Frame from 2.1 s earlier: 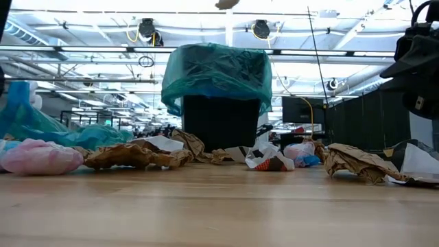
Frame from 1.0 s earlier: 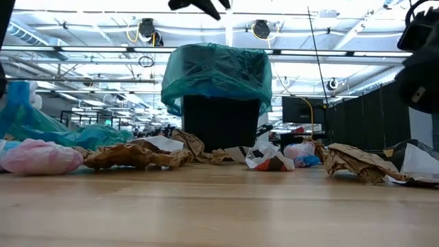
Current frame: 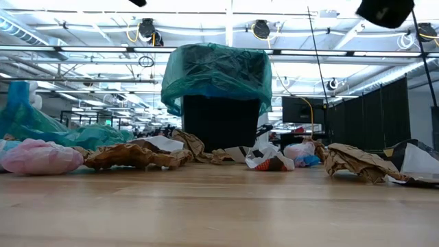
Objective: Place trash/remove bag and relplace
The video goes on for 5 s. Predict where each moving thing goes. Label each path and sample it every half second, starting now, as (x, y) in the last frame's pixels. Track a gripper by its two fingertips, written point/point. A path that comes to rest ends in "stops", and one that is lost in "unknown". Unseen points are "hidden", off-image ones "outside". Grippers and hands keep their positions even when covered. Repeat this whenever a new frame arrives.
black and white paper wrapper: (416, 163) (416, 163) (416, 163) (416, 163) (416, 163) (422, 144) (381, 79) (321, 10) hidden hidden hidden
robot's left gripper: (145, 4)/outside outside (94, 11)/outside outside outside outside (111, 29)/(99, 9) (145, 50)/(140, 34) (158, 53)/(155, 39) (160, 54)/(156, 41) (139, 43)/(132, 31)
robot's right gripper: (364, 1)/(358, 14) (360, 46)/(368, 54) (357, 52)/(367, 60) (369, 71)/(380, 77) (387, 123)/(412, 126) (409, 185)/(422, 186) (414, 62)/(414, 62) (290, 20)/(290, 20) (231, 38)/(231, 38) (219, 43)/(226, 50) (279, 46)/(288, 51)

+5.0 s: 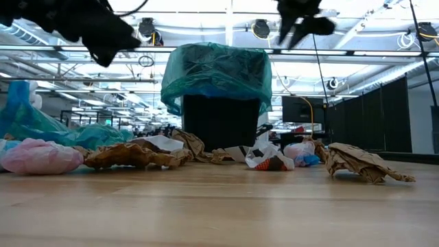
small crumpled brown paper: (320, 150) (320, 151) (321, 152) (321, 153) (337, 104) (353, 56) (291, 4) hidden hidden hidden hidden
robot's left gripper: (139, 43)/(132, 31) (124, 27)/(115, 16) (122, 27)/(112, 14) (122, 27)/(112, 13) (122, 27)/(113, 14) (124, 32)/(115, 20) (125, 28)/(117, 16) (122, 22)/(112, 7) (121, 24)/(111, 9) (119, 29)/(109, 16) (119, 34)/(109, 22)
robot's right gripper: (279, 46)/(288, 51) (308, 99)/(319, 102) (312, 135)/(324, 139) (313, 152)/(323, 156) (343, 156)/(343, 156) (355, 57)/(355, 57) outside (223, 41)/(229, 46) (254, 21)/(263, 31) (311, 20)/(324, 28) (327, 58)/(349, 72)

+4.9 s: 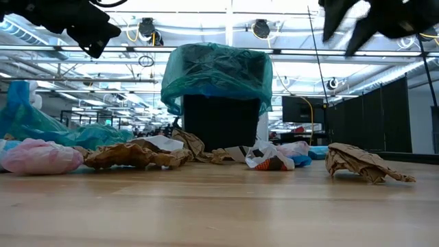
large crumpled brown paper: (362, 163) (360, 163) (349, 118) (309, 36) (237, 1) (230, 25) hidden hidden hidden hidden hidden
pink and blue plastic bundle: (294, 154) (294, 154) (294, 154) (294, 154) (294, 154) (294, 154) (294, 154) (294, 154) (294, 154) (289, 154) (283, 154)
robot's left gripper: (119, 32)/(108, 20) (114, 35)/(102, 22) (113, 33)/(100, 20) (111, 33)/(99, 19) (109, 27)/(96, 13) (121, 30)/(111, 17) (123, 30)/(114, 17) (125, 32)/(116, 19) stops
robot's right gripper: (325, 45)/(345, 59) (338, 118)/(363, 127) (335, 173)/(338, 174) (288, 24)/(288, 25) (227, 7)/(227, 7) (213, 28)/(217, 34) (234, 37)/(243, 46) (299, 50)/(307, 55) (293, 96)/(304, 106) (289, 137)/(301, 145) (271, 133)/(284, 143)

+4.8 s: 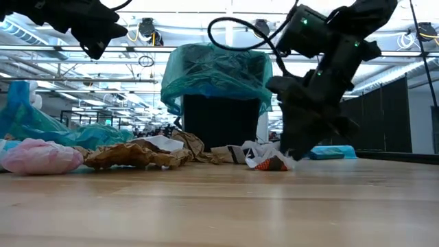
pink and blue plastic bundle: (283, 154) (284, 154) (285, 155) (285, 124) (251, 62) (226, 34) hidden hidden hidden hidden hidden
white and red paper wrapper: (269, 158) (269, 159) (268, 160) (271, 160) (272, 161) (273, 161) (273, 161) (273, 161) (273, 161) (275, 161) (249, 151)
robot's left gripper: (126, 32)/(118, 19) (126, 32)/(118, 20) (126, 33)/(118, 20) (126, 34)/(118, 21) (131, 42)/(125, 31) (131, 42)/(125, 31) (130, 42)/(125, 31) (128, 47)/(123, 37) (128, 47)/(123, 37) (128, 47)/(122, 36) (126, 46)/(119, 34)
robot's right gripper: (281, 153)/(293, 159) (261, 121)/(273, 131) (267, 164)/(280, 171) (277, 126)/(277, 126) (224, 12)/(224, 12) (225, 31)/(229, 35) (236, 34)/(244, 42) (280, 36)/(288, 45) (284, 69)/(297, 86) (275, 125)/(291, 139) (251, 153)/(257, 159)

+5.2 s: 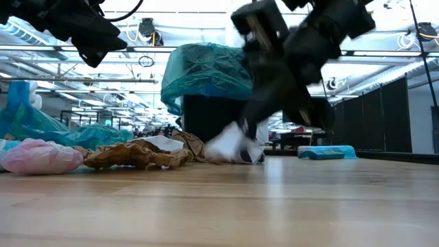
white and red paper wrapper: (232, 145) (216, 62) (207, 13) hidden hidden hidden hidden hidden hidden hidden hidden
brown paper wad: (8, 145) (8, 145) (8, 145) (8, 145) (8, 145) (8, 145) (8, 145) (8, 145) (8, 145) (22, 137) (74, 107)
robot's left gripper: (126, 46)/(119, 34) (126, 46)/(119, 34) (126, 45)/(120, 33) (128, 40)/(122, 28) (135, 43)/(133, 30) (97, 36)/(100, 24) (53, 55)/(64, 44) (4, 94)/(21, 91) outside/(11, 132) (7, 165)/(17, 164) (109, 73)/(110, 73)
robot's right gripper: (241, 129)/(241, 129) (228, 50)/(228, 50) (219, 16)/(219, 16) (229, 39)/(234, 42) (268, 21)/(276, 26) (326, 48)/(340, 55) (344, 72)/(355, 80) (396, 75)/(404, 85) (421, 62)/(429, 75) (420, 58)/(429, 72) (404, 61)/(413, 74)

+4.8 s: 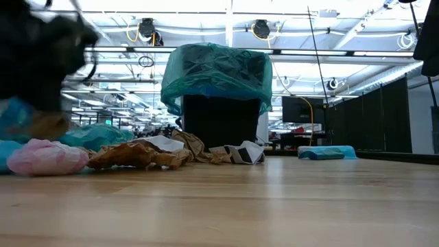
brown paper wad: (43, 126) (122, 80) (202, 35) hidden hidden hidden hidden hidden hidden hidden hidden
blue and white plastic bundle: (5, 156) (5, 156) (5, 156) (5, 156) (5, 156) (5, 156) (5, 156) (5, 156) (36, 123) (121, 40) (193, 22)
pink plastic bundle: (48, 158) (48, 158) (48, 158) (48, 158) (48, 158) (48, 158) (48, 158) (48, 158) (77, 160) (82, 160) (82, 160)
robot's left gripper: (63, 123)/(64, 123) (168, 21)/(168, 21) (205, 35)/(206, 33) (212, 43)/(217, 32) (189, 11)/(193, 0) (93, 28)/(101, 16) (6, 100)/(19, 92) outside (37, 142)/(39, 141) (121, 28)/(122, 27) (196, 23)/(197, 23)
robot's right gripper: (418, 58)/(426, 72) (381, 66)/(391, 78) (374, 68)/(387, 80) (352, 69)/(366, 80) (344, 73)/(356, 82) (349, 76)/(359, 85) (349, 72)/(356, 82) (351, 67)/(358, 78) (348, 60)/(355, 73) (345, 61)/(352, 73) (336, 59)/(346, 72)

